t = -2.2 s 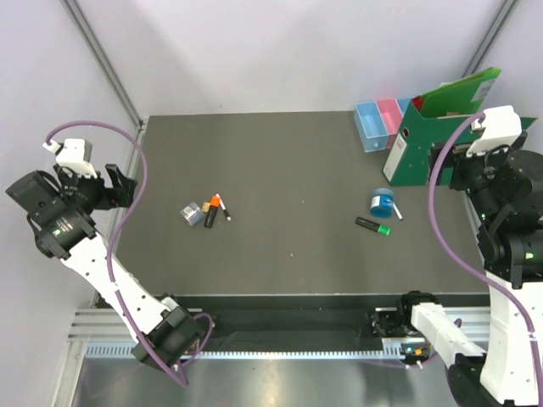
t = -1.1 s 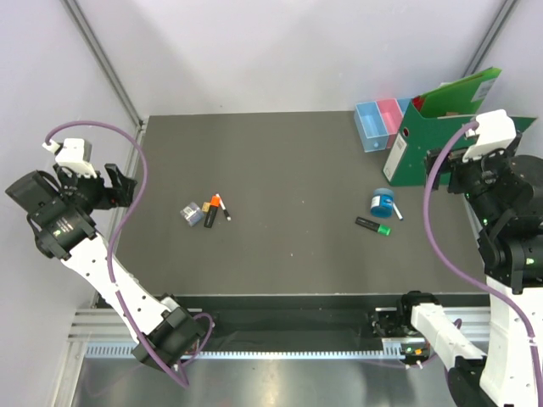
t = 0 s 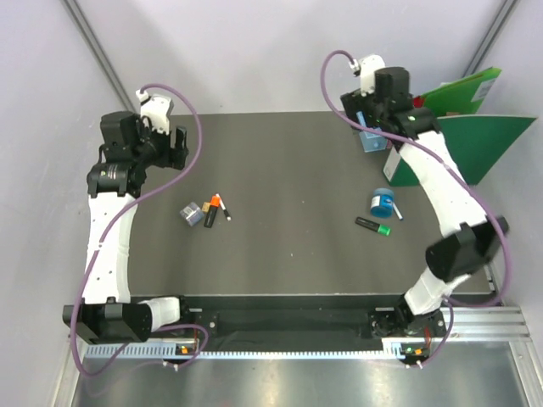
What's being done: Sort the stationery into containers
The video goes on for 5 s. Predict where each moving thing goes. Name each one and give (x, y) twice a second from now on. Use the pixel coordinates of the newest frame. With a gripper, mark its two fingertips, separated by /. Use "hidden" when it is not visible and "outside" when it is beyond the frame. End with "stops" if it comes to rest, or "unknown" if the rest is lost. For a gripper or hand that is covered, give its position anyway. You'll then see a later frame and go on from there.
four-compartment colored organizer: (400, 121) (400, 121) (400, 121) (400, 121) (400, 122) (389, 123) (364, 127) (331, 134) (299, 145) (286, 152) (285, 154)
robot's left gripper: (161, 143)/(187, 150) (161, 150)/(188, 159) (159, 155)/(187, 166) (161, 156)/(188, 166) (161, 156)/(188, 166) (164, 157)/(191, 168) (164, 159)/(192, 172) (164, 160)/(192, 173) (161, 160)/(190, 175) (161, 163)/(190, 178) (161, 165)/(190, 180)
robot's right gripper: (356, 118)/(387, 104) (341, 119)/(362, 109) (360, 123)/(373, 118) (359, 132)/(372, 126) (361, 135)/(364, 134) (352, 137)/(353, 137) (326, 143)/(327, 143) (294, 152)/(295, 152) (262, 167)/(262, 167) (242, 176)/(251, 173) (277, 124)/(286, 122)

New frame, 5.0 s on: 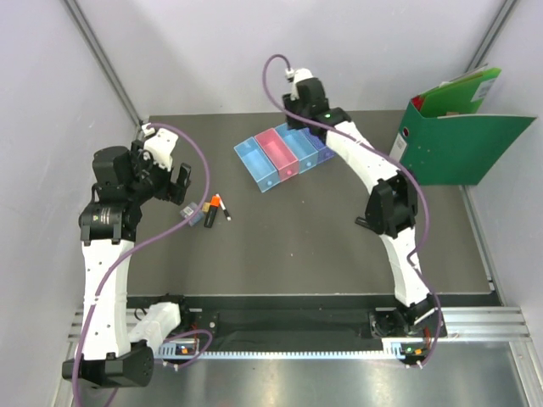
four-compartment colored organizer: (285, 154) (285, 154) (285, 154) (284, 154) (283, 156) (286, 164) (286, 167) (286, 169) (286, 172) (286, 174) (287, 177)
robot's left gripper: (161, 166)/(190, 180) (163, 166)/(191, 180) (165, 166)/(192, 180) (166, 166)/(193, 180) (166, 168)/(194, 181) (168, 171)/(195, 185) (169, 172)/(196, 187) (170, 172)/(196, 187) (165, 165)/(193, 182) (162, 154)/(190, 173) (157, 154)/(186, 175)
robot's right gripper: (287, 120)/(296, 118) (309, 133)/(317, 130) (307, 138)/(315, 135) (305, 145)/(313, 142) (308, 150)/(309, 149) (308, 174)/(308, 173) (312, 184)/(312, 184) (303, 187)/(319, 186) (313, 145)/(335, 137) (372, 140)/(394, 122) (402, 201)/(404, 199)

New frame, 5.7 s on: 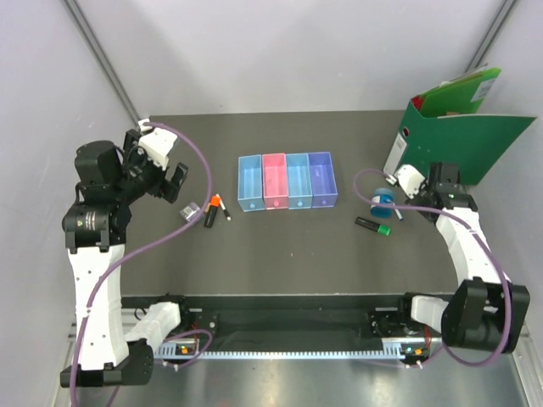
green file holder with folders: (455, 134) (453, 131) (452, 128) (450, 124) (449, 121) (447, 118) (446, 115) (444, 111) (443, 108) (441, 105) (440, 102)
robot's left gripper: (157, 154)/(186, 174) (156, 154)/(186, 174) (152, 146)/(182, 166) (148, 143)/(178, 162) (145, 144)/(176, 161) (143, 144)/(173, 162) (144, 146)/(174, 162) (143, 146)/(174, 163) (138, 147)/(170, 166) (160, 164)/(188, 186) (166, 173)/(192, 195)
robot's right gripper: (433, 210)/(434, 209) (432, 211)/(433, 210) (428, 208)/(429, 207) (425, 199)/(426, 198) (425, 180)/(426, 179) (424, 162)/(425, 161) (427, 147)/(427, 146) (423, 157)/(427, 154) (421, 162)/(429, 156) (402, 163)/(428, 144) (397, 192)/(430, 182)

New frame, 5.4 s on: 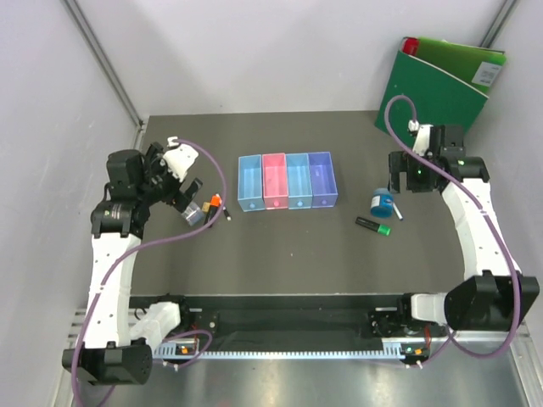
robot's left gripper: (170, 166)/(196, 189) (220, 160)/(236, 187) (240, 154)/(256, 177) (247, 153)/(262, 176) (246, 157)/(261, 180) (243, 154)/(260, 176) (203, 170)/(224, 191) (174, 197)/(196, 214) (178, 213)/(196, 231) stops
robot's right gripper: (390, 188)/(422, 186) (385, 180)/(415, 178) (385, 183)/(415, 180) (385, 184)/(416, 180) (385, 184)/(416, 180) (386, 184)/(416, 180) (387, 183)/(417, 176) stops

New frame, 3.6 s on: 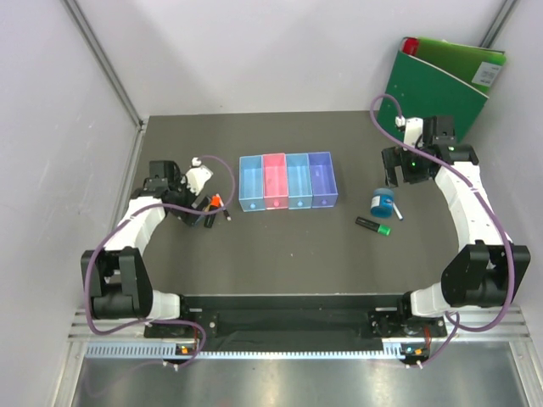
small clear jar of paper clips: (192, 214) hidden hidden hidden hidden hidden (255, 164) (279, 172) (297, 173) stops
robot's left gripper: (177, 200)/(197, 217) (177, 214)/(195, 232) (179, 212)/(196, 230) (181, 210)/(196, 226) (184, 211)/(194, 223) (182, 183)/(195, 199) (224, 168)/(234, 188) (272, 163)/(278, 186) (291, 166)/(296, 188) stops
robot's right gripper: (387, 183)/(418, 176) (388, 183)/(418, 175) (388, 183)/(419, 175) (389, 183)/(419, 175) (384, 184)/(414, 175) (368, 171)/(395, 159) (338, 165)/(353, 151) (317, 170)/(327, 155) (301, 175)/(310, 159) (295, 181)/(303, 164) (296, 183)/(301, 172)

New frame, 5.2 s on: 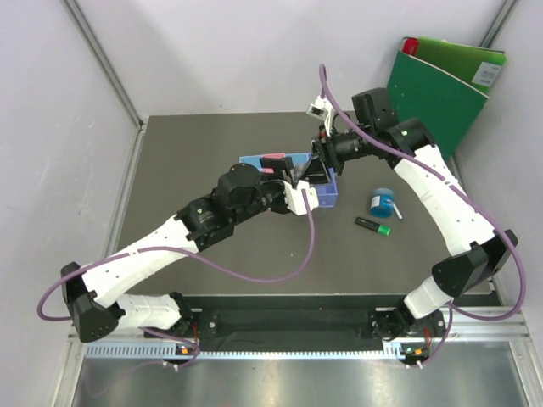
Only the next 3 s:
small clear jar of paper clips: (300, 171) (309, 161) (326, 145) (325, 156) (323, 166) (322, 170) (321, 174)
robot's left gripper: (291, 159)/(299, 188) (265, 166)/(276, 198) (235, 167)/(253, 197) (215, 162)/(239, 186) (206, 161)/(232, 182) stops
robot's right gripper: (297, 183)/(303, 172) (312, 166)/(323, 154) (327, 157)/(338, 145) (324, 162)/(333, 150) (321, 171)/(329, 159) (318, 175)/(327, 161) (318, 171)/(329, 154)

